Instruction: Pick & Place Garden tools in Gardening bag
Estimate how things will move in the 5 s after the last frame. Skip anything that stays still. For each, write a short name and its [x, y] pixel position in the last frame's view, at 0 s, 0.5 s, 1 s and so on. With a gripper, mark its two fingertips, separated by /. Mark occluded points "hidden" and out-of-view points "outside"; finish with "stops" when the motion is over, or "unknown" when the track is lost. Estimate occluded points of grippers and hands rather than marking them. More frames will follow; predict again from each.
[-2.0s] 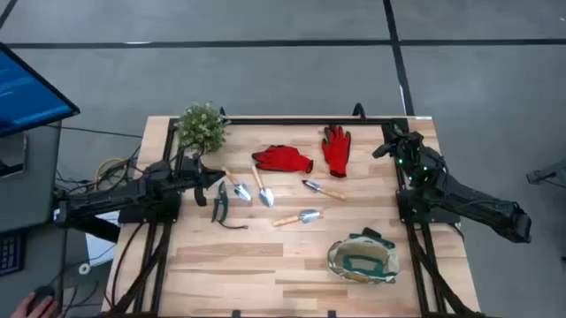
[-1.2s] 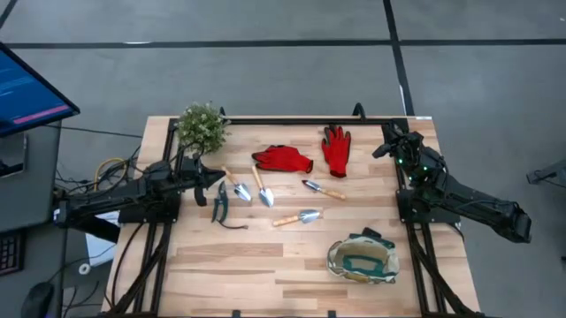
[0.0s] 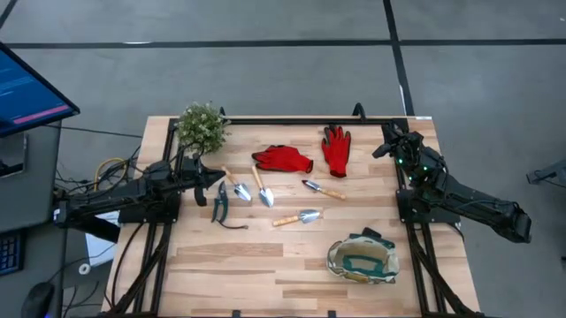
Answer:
left gripper: [225, 174]/[225, 172] [223, 168]/[223, 166] [215, 161]/[215, 159] [214, 160]/[214, 158] [213, 159]/[213, 157] [213, 159]/[213, 157] [219, 161]/[219, 159] [222, 162]/[222, 160] [223, 166]/[223, 164] [225, 171]/[225, 169] [224, 172]/[224, 170]
right gripper: [372, 155]/[375, 158] [374, 154]/[377, 157] [370, 133]/[369, 135] [367, 140]/[367, 142] [354, 123]/[354, 125] [335, 139]/[340, 155] [331, 143]/[344, 156] [330, 148]/[346, 157] [336, 150]/[341, 151] [337, 142]/[342, 144] [344, 151]/[348, 153]

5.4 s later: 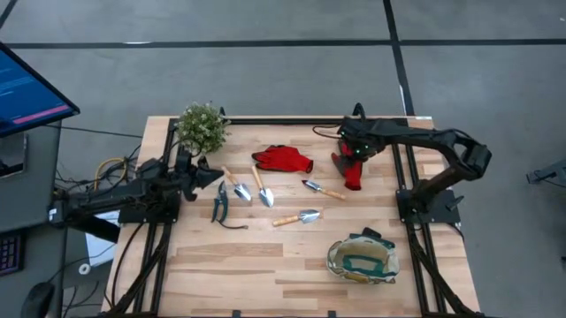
red and black glove: [349, 164] [347, 164] [344, 164] [341, 164] [342, 169] [343, 174] [348, 192] [357, 227] [360, 252] [357, 262] [356, 269]
green and beige gardening bag: [363, 260] [363, 260] [363, 260] [363, 260] [363, 260] [363, 260] [363, 260] [363, 260] [360, 262] [354, 269] [351, 273]
right gripper: [349, 158]/[354, 160] [348, 160]/[352, 162] [346, 161]/[350, 163] [345, 163]/[348, 165] [347, 168]/[350, 170] [350, 173]/[352, 175] [356, 191]/[358, 194] [363, 227]/[365, 230] [365, 253]/[368, 256] [361, 262]/[364, 265] [355, 260]/[366, 269]

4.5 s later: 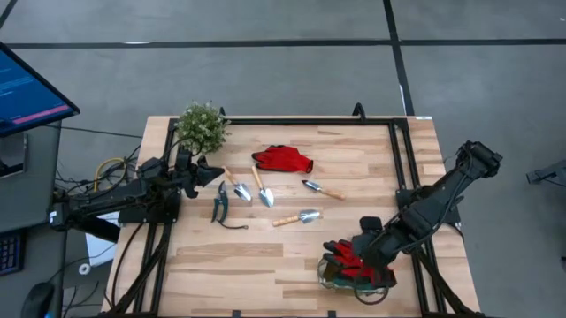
right gripper: [361, 262]/[364, 265] [355, 260]/[366, 269] [341, 267]/[346, 270] [336, 267]/[340, 270] [331, 267]/[335, 270] [329, 266]/[333, 269] [332, 265]/[336, 268] [335, 265]/[339, 268] [356, 262]/[359, 265] [354, 264]/[357, 267] [348, 267]/[352, 270]

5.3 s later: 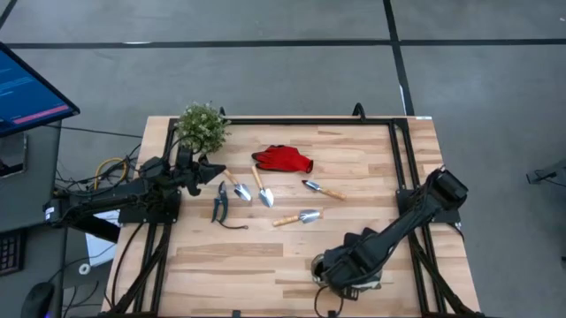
red and black glove: [282, 159] [282, 159] [282, 159] [282, 159] [282, 159] [282, 160] [285, 163] [289, 167] [293, 166] [303, 161] [324, 196]
right gripper: [348, 268]/[352, 270] [336, 232]/[340, 235] [315, 179]/[319, 184] [291, 150]/[294, 165] [283, 150]/[283, 167] [284, 155]/[284, 164] [288, 160]/[288, 163] [294, 163]/[294, 167] [299, 161]/[299, 165] [310, 153]/[311, 156] [339, 187]/[341, 191]

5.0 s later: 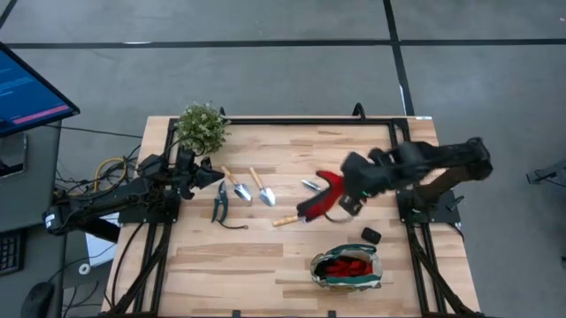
red and black glove: [324, 196] [341, 229] [358, 261] [358, 273] [359, 271] [349, 262] [343, 259] [339, 260] [334, 259] [331, 259] hidden
right gripper: [339, 187]/[341, 191] [357, 223]/[359, 227] [376, 259]/[378, 262] [378, 274]/[379, 277] [373, 271]/[375, 275] [351, 260]/[354, 262] [348, 259]/[352, 260] [343, 258]/[346, 260] [337, 258]/[340, 260] [332, 259]/[337, 261] [332, 261]/[339, 263]

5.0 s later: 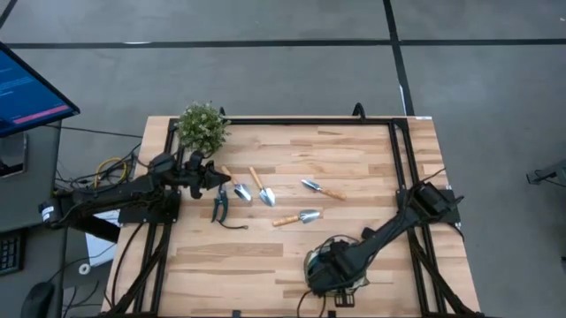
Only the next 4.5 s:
left gripper: [232, 178]/[232, 177] [233, 174]/[233, 172] [232, 173]/[232, 171] [231, 172]/[231, 171] [230, 171]/[230, 169] [229, 169]/[229, 168] [223, 167]/[223, 164] [204, 160]/[200, 151] [201, 160]/[195, 150] [197, 160]/[191, 148]
right gripper: [332, 261]/[339, 263] [331, 256]/[341, 260] [340, 257]/[350, 261] [346, 261]/[353, 263] [346, 259]/[350, 262] [335, 259]/[339, 261] [332, 265]/[335, 267] [332, 263]/[335, 266] [329, 228]/[333, 230] [326, 192]/[332, 194]

